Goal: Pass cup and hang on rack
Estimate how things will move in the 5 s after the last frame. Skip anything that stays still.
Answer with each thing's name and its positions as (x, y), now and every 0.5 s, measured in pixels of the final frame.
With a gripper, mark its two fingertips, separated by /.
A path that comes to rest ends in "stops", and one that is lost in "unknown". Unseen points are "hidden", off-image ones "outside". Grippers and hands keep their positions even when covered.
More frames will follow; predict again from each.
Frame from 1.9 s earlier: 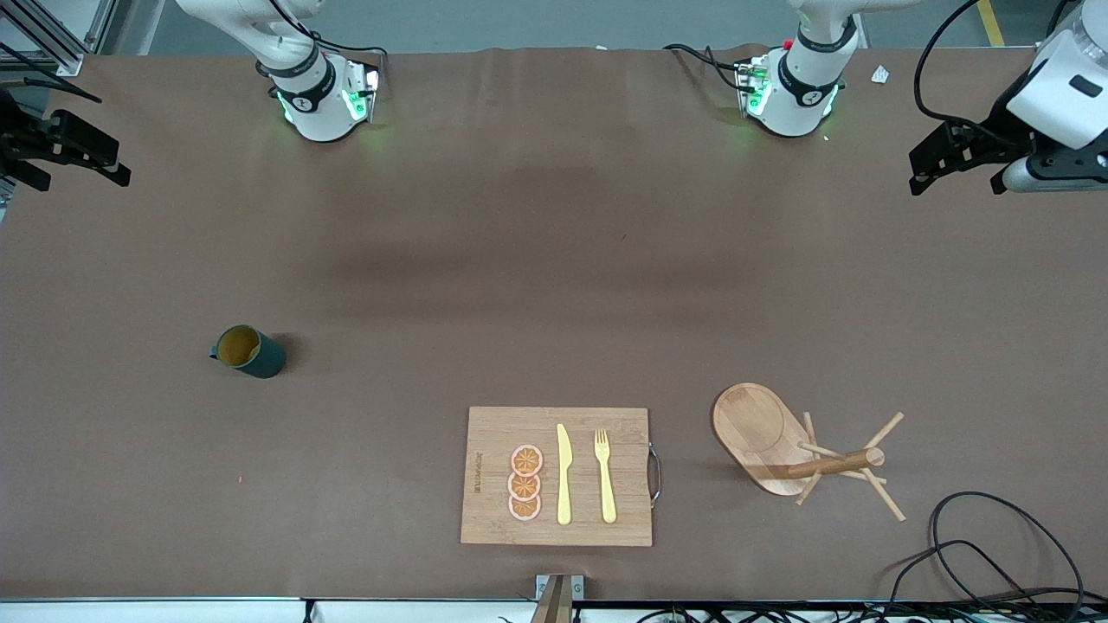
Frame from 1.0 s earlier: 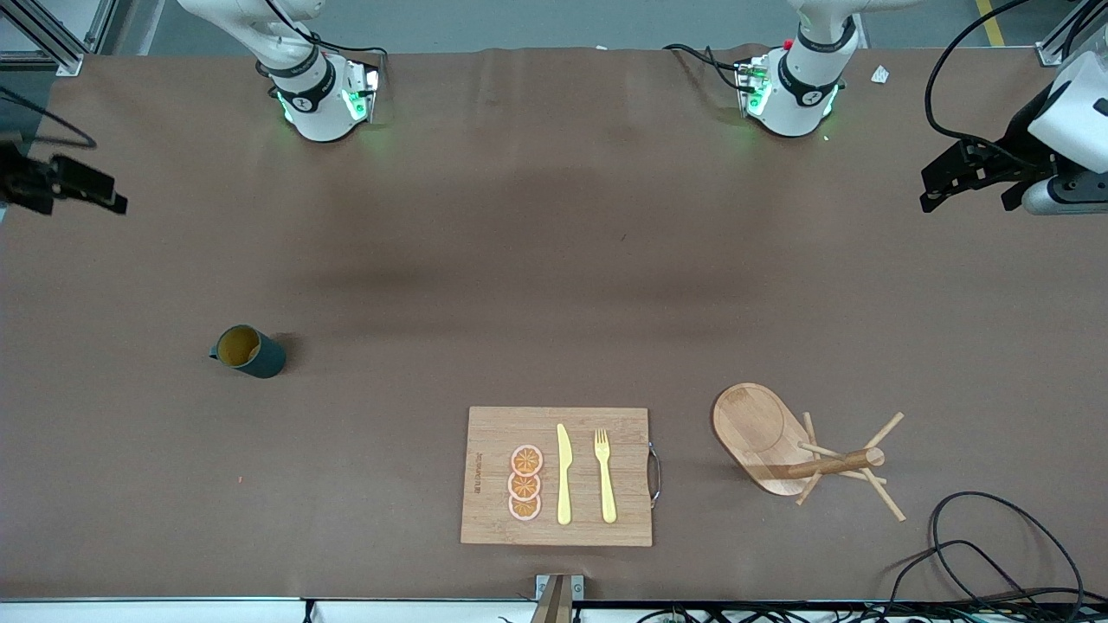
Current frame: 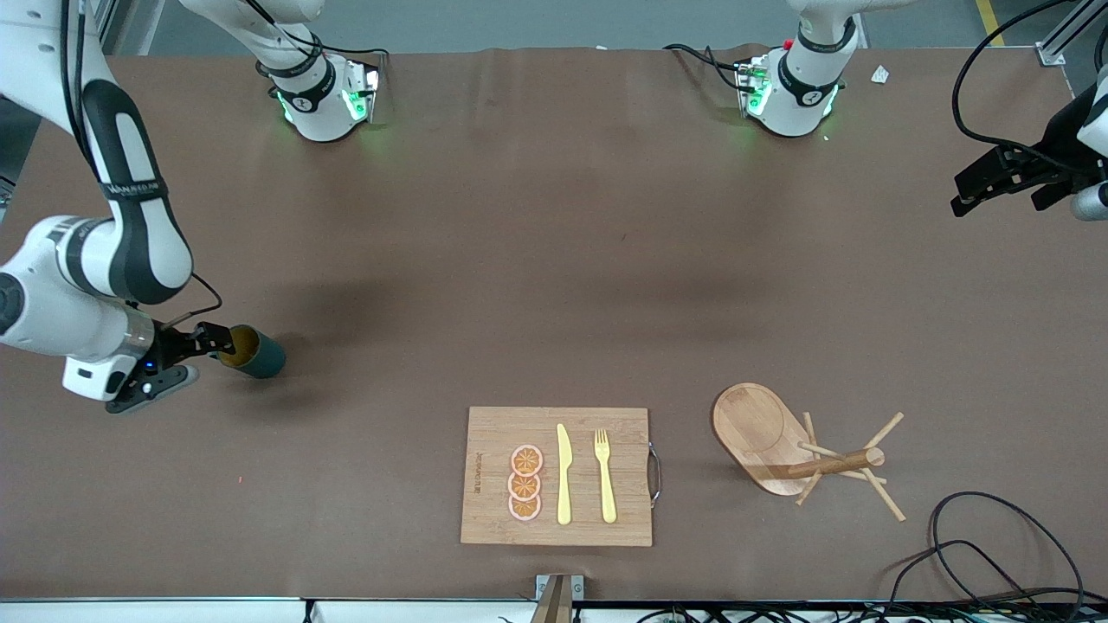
dark teal mug: (249, 351) (249, 351) (256, 348) (287, 332) (354, 313) (457, 292) (537, 277) (552, 276) (567, 275) stops
robot's left gripper: (957, 211)/(1031, 204) (954, 214)/(1028, 208) (949, 221)/(1022, 215) (950, 221)/(1023, 216) (952, 222)/(1024, 217) (952, 223)/(1025, 217) (950, 225)/(1023, 219) (918, 236)/(989, 234) (847, 239)/(918, 244) (793, 250)/(860, 259) (721, 246)/(784, 247)
robot's right gripper: (182, 372)/(228, 349) (204, 375)/(244, 347) (222, 370)/(245, 351) (246, 349)/(247, 348) (327, 320)/(329, 319) (442, 289)/(444, 289) (518, 277)/(520, 277) (542, 274)/(544, 274) (550, 273)/(552, 273) (541, 271)/(568, 272) (500, 271)/(551, 270)

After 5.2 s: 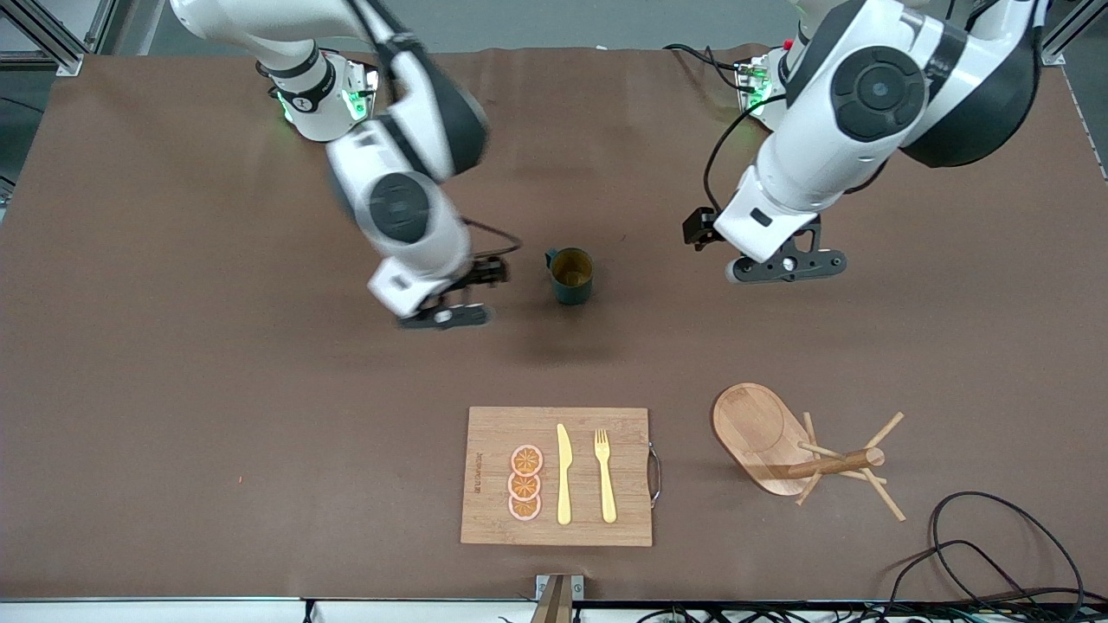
dark teal mug: (570, 275) (570, 275) (570, 275) (570, 275) (570, 275) (570, 275) (570, 275) (570, 278) (586, 287) (648, 305) (720, 331)
robot's left gripper: (699, 244)/(761, 239) (629, 236)/(685, 219) (566, 229)/(614, 206) (537, 245)/(576, 218) (528, 265)/(563, 239) (536, 270)/(568, 244) (546, 268)/(564, 252) (552, 265)/(559, 259) (556, 278)/(563, 271) (610, 280)/(619, 271) (727, 315)/(734, 304)
robot's right gripper: (436, 284)/(489, 281) (243, 298)/(302, 301) (103, 274)/(169, 279) (94, 276)/(161, 281) (110, 278)/(171, 283) (107, 280)/(172, 284) (95, 230)/(163, 234) (85, 190)/(153, 193) (65, 166)/(135, 169) (70, 167)/(138, 170) (58, 180)/(125, 181)

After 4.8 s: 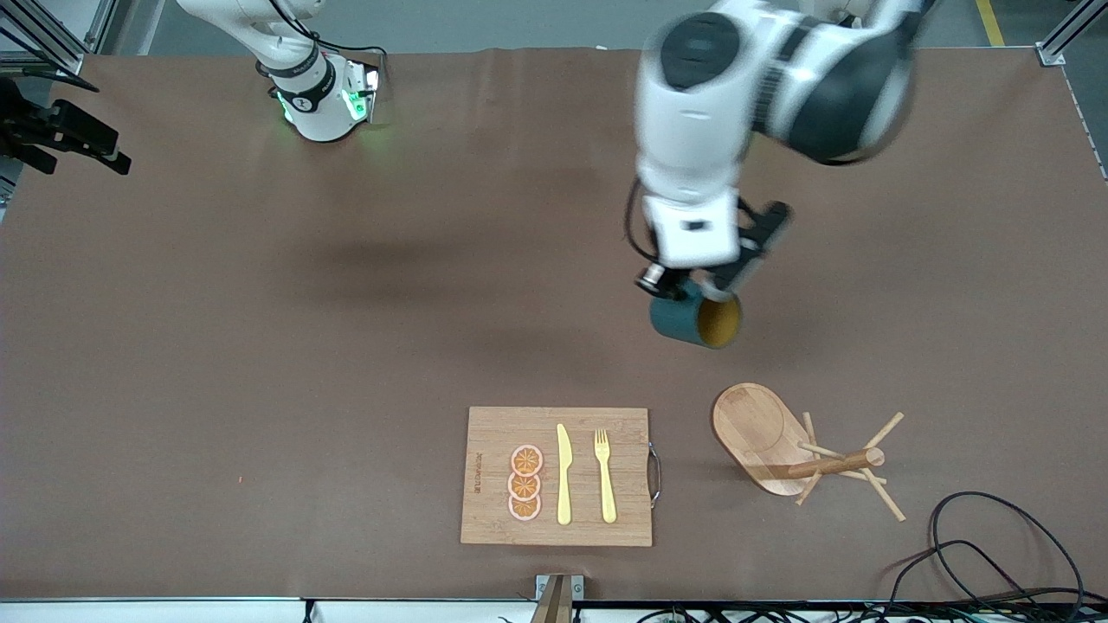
dark teal mug: (696, 317) (749, 349) (774, 397) (768, 424) (771, 439) (784, 447) (797, 453) (802, 460) (804, 462) (800, 453) (801, 449)
robot's left gripper: (670, 295)/(679, 285) (746, 335)/(750, 323) (789, 385)/(787, 370) (790, 421)/(787, 407) (793, 435)/(790, 421) (801, 440)/(798, 426) (821, 449)/(817, 435) (829, 455)/(824, 442) (830, 460)/(826, 446) (847, 483)/(828, 433) (878, 466)/(860, 406)
robot's right gripper: (57, 168)/(126, 168) (63, 188)/(130, 191) (61, 174)/(130, 177) stops

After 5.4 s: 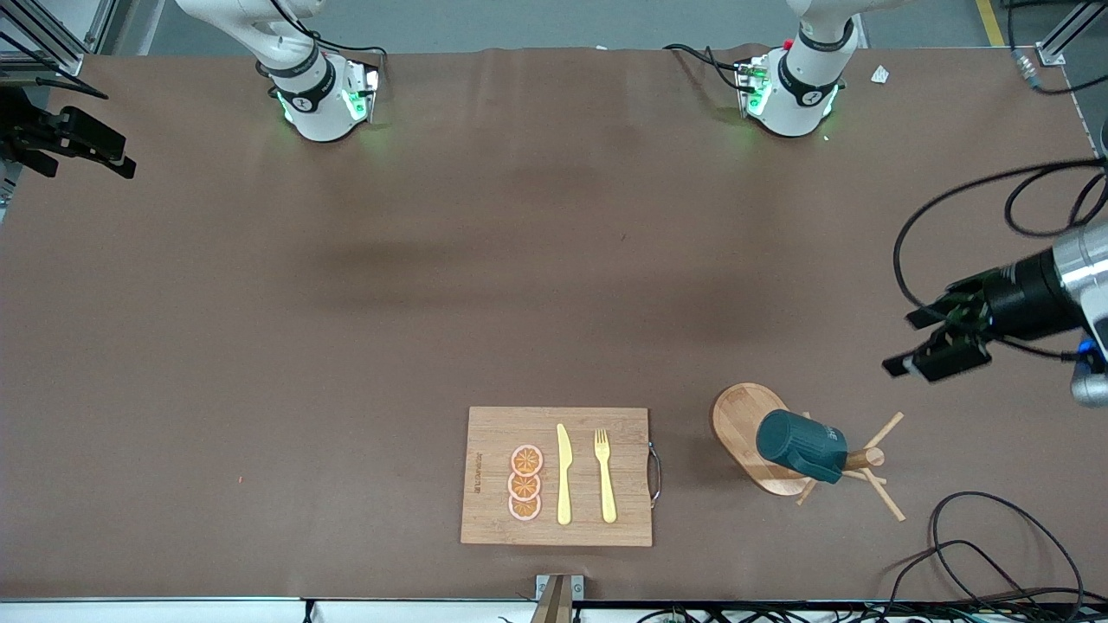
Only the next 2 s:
robot's left gripper: (889, 370)/(909, 326) (956, 288)/(1032, 277) (966, 222)/(1046, 211) (947, 206)/(1023, 195) (938, 199)/(1013, 191)

